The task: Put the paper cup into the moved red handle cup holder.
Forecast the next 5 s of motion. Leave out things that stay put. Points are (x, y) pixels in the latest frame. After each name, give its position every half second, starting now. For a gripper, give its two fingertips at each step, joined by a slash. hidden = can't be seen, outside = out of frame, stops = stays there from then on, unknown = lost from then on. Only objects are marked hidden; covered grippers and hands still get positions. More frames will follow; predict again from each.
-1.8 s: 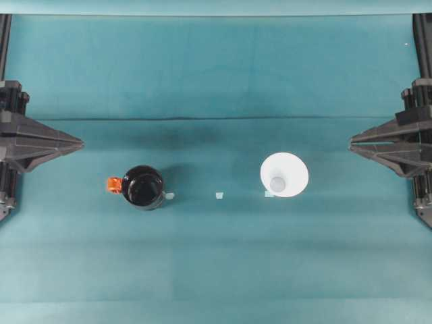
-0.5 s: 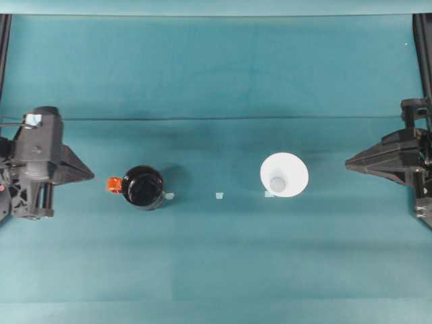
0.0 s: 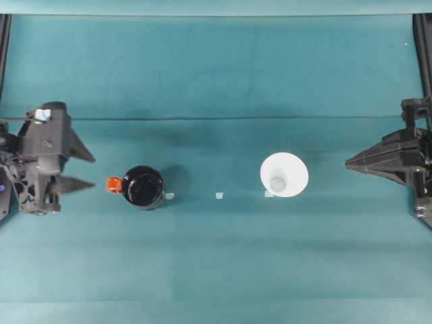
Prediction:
black cup holder with red handle: (141, 188) (141, 188) (141, 188) (141, 188) (142, 187) (146, 184) (161, 174) (185, 171) (215, 175) (218, 181) (218, 185)
robot's left gripper: (99, 158)/(98, 186) (105, 155)/(103, 199) (124, 161)/(122, 203) (128, 165)/(126, 205) (128, 176)/(126, 196) (130, 183)/(129, 195) (138, 169)/(137, 183) (166, 166)/(165, 180) (195, 169)/(194, 183) (200, 178)/(199, 190) (199, 181)/(198, 193)

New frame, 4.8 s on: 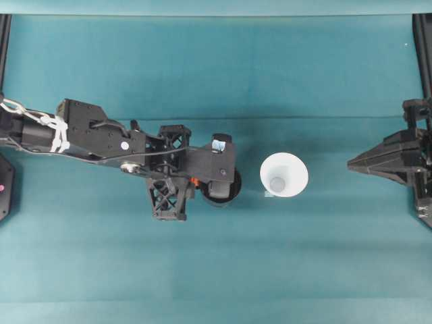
robot's left gripper: (201, 181)/(200, 193) (202, 181)/(201, 192) (197, 181)/(196, 193) (198, 168)/(194, 207) (192, 168)/(189, 206) (156, 161)/(151, 203) (137, 155)/(132, 199) (135, 155)/(130, 199) stops
robot's right gripper: (352, 163)/(352, 163) (352, 164)/(352, 164) (352, 163)/(352, 163) (352, 163)/(352, 163) (353, 162)/(353, 162) (358, 161)/(358, 154) (341, 166)/(353, 121) (305, 153)/(328, 114) (288, 166)/(313, 129) (282, 175)/(306, 140) (282, 177)/(305, 144)

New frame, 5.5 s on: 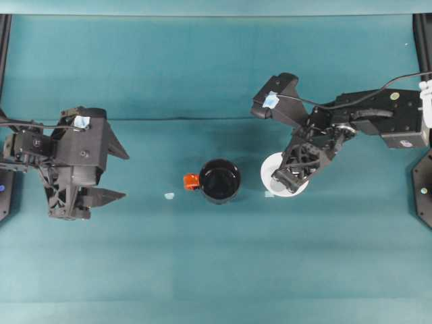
white paper cup: (285, 174) (285, 175) (277, 143) (252, 151) (227, 159) (220, 175) (221, 178) stops
robot's right gripper: (291, 166)/(292, 165) (293, 167)/(293, 167) (285, 131)/(285, 131) (257, 122)/(257, 122) (232, 144)/(232, 144) (228, 161)/(228, 161) (228, 165)/(228, 165) (228, 165)/(229, 165) (224, 168)/(229, 161) (218, 187)/(238, 151) (223, 170)/(242, 130)

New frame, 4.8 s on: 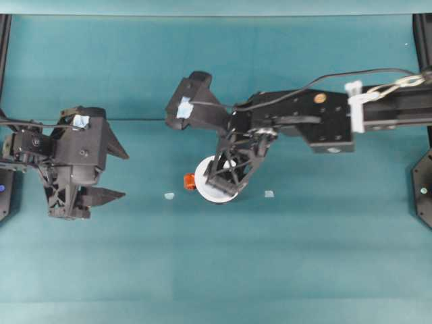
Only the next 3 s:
robot's right gripper: (219, 177)/(238, 138) (238, 165)/(256, 123) (253, 171)/(265, 125) (281, 177)/(288, 128) (291, 177)/(297, 127) stops

